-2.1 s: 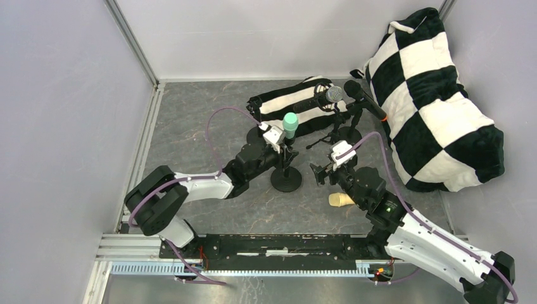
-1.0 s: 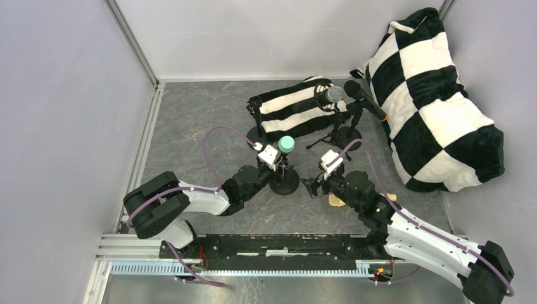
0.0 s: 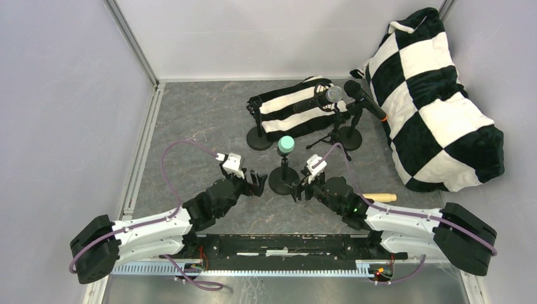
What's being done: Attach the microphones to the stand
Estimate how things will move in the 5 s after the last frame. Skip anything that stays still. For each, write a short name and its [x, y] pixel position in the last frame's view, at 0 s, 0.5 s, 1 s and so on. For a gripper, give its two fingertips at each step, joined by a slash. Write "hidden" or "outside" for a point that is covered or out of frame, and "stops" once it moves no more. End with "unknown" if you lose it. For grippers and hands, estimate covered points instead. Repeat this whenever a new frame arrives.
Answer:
green microphone: [286, 145] [286, 145] [285, 137] [301, 137] [343, 128] [370, 121] [380, 119] [386, 119] [389, 120] stops
black round-base microphone stand: [284, 177] [284, 177] [283, 175] [298, 174] [332, 161] [355, 155] [365, 156] stops
robot's left gripper: [247, 168]/[266, 174] [239, 171]/[260, 175] [237, 171]/[257, 175] [236, 173]/[257, 176] [237, 175]/[258, 179] [241, 174]/[261, 178] [241, 174]/[261, 179] [240, 175]/[260, 180] [240, 175]/[260, 180] [240, 176]/[260, 181] [238, 170]/[258, 172]
robot's right gripper: [285, 183]/[300, 170] [276, 171]/[291, 161] [278, 164]/[282, 161] [294, 163]/[296, 162] [332, 145]/[335, 145] [370, 143]/[373, 144] [374, 145]/[377, 145] [372, 142]/[375, 142] [366, 140]/[382, 141] [366, 148]/[382, 152] [354, 158]/[371, 160]

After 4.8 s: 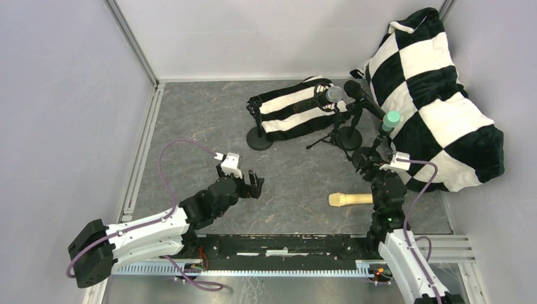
black round-base microphone stand: [258, 130] [258, 130] [258, 130] [258, 128] [258, 128] [257, 139] [255, 153] [253, 162] stops
robot's left gripper: [242, 174]/[262, 178] [231, 161]/[251, 160] [245, 137]/[265, 136] [257, 123]/[272, 122] [263, 120]/[266, 121] [256, 137]/[259, 137] [255, 156]/[258, 157] stops
robot's right gripper: [361, 155]/[378, 158] [333, 168]/[350, 167] [322, 170]/[339, 167] [324, 170]/[341, 167] [325, 171]/[342, 167] [326, 171]/[344, 168] [328, 183]/[350, 184] [336, 185]/[357, 193] [344, 192]/[363, 206] [344, 192]/[358, 203] [348, 195]/[355, 201]

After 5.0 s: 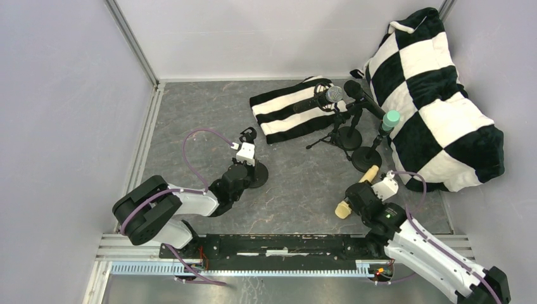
black round-base microphone stand: [253, 163] [253, 163] [260, 160] [264, 160] [257, 163] stops
cream yellow microphone: [357, 192] [334, 185] [328, 185] [324, 186] [323, 190] [321, 189] [322, 190] [322, 187] [316, 164] [308, 142] [305, 138]
robot's left gripper: [254, 159]/[257, 160] [255, 159]/[258, 160] [262, 156]/[266, 157] [262, 153]/[271, 156] [253, 159]/[274, 164] [243, 170]/[264, 174] [233, 164]/[256, 166] [223, 154]/[247, 156] [223, 140]/[249, 143] [234, 131]/[259, 143] [236, 133]/[260, 148]
robot's right gripper: [348, 195]/[355, 200] [327, 191]/[334, 193] [324, 193]/[332, 191] [322, 194]/[329, 190] [322, 197]/[328, 193] [321, 196]/[328, 191] [322, 201]/[331, 193] [322, 199]/[329, 193] [316, 175]/[323, 169] [309, 148]/[316, 140] [310, 139]/[315, 130]

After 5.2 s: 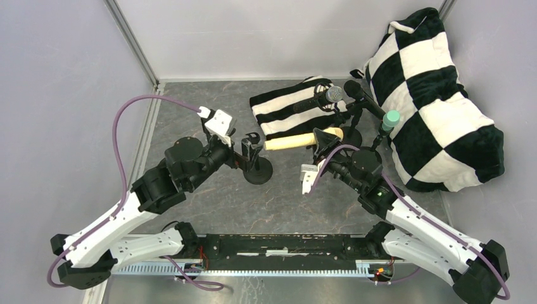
cream yellow microphone: [305, 139] [303, 137] [302, 137] [302, 137] [302, 138] [298, 125] [284, 110] [285, 107] [287, 108] stops
robot's left gripper: [237, 130]/[261, 144] [260, 130]/[279, 152] [277, 138]/[290, 157] [283, 144]/[292, 161] [283, 147]/[288, 156] [276, 138]/[282, 146] [267, 128]/[275, 135] [270, 126]/[278, 133] [275, 130]/[283, 137] stops
robot's right gripper: [311, 138]/[313, 130] [303, 134]/[303, 128] [301, 137]/[300, 130] [301, 136]/[300, 129] [300, 138]/[299, 127] [307, 143]/[313, 128] [317, 118]/[346, 101] [287, 115]/[300, 110] [282, 107]/[287, 107] [280, 103]/[283, 103] [277, 102]/[279, 102]

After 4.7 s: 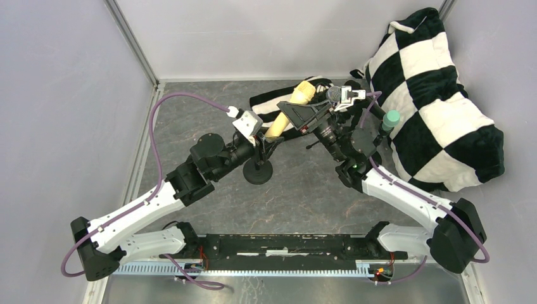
cream yellow microphone: [289, 111] [290, 112] [309, 122] [324, 130] [326, 134] [326, 136] stops
robot's left gripper: [276, 130]/[284, 137] [277, 131]/[284, 138] [263, 137]/[284, 150] [243, 160]/[264, 168] [245, 158]/[264, 164] [250, 144]/[265, 149] [256, 141]/[268, 145] [259, 141]/[271, 146] [260, 138]/[272, 144] [264, 138]/[270, 141] [268, 141]/[274, 144]
robot's right gripper: [280, 102]/[282, 102] [277, 102]/[279, 101] [301, 106]/[305, 103] [315, 115]/[322, 111] [314, 120]/[322, 116] [314, 124]/[322, 120] [313, 125]/[321, 121] [312, 126]/[320, 121] [312, 126]/[320, 121] [313, 127]/[321, 123] [308, 130]/[317, 123]

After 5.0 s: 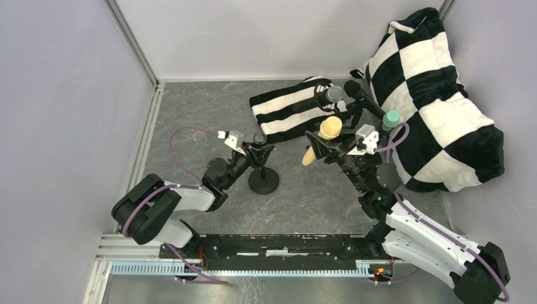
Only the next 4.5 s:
black round-base microphone stand: [263, 170] [265, 177] [266, 181] stops
cream yellow microphone: [323, 139] [306, 133] [287, 122] [268, 126] [262, 130] [261, 134] stops
robot's left gripper: [268, 142]/[274, 145] [270, 146]/[275, 148] [274, 150]/[279, 152] [273, 152]/[277, 155] stops
robot's right gripper: [307, 131]/[315, 124] [289, 132]/[296, 121] [268, 124]/[273, 111] [248, 132]/[251, 119] [243, 134]/[245, 121] [243, 137]/[245, 124] [245, 141]/[247, 128] stops

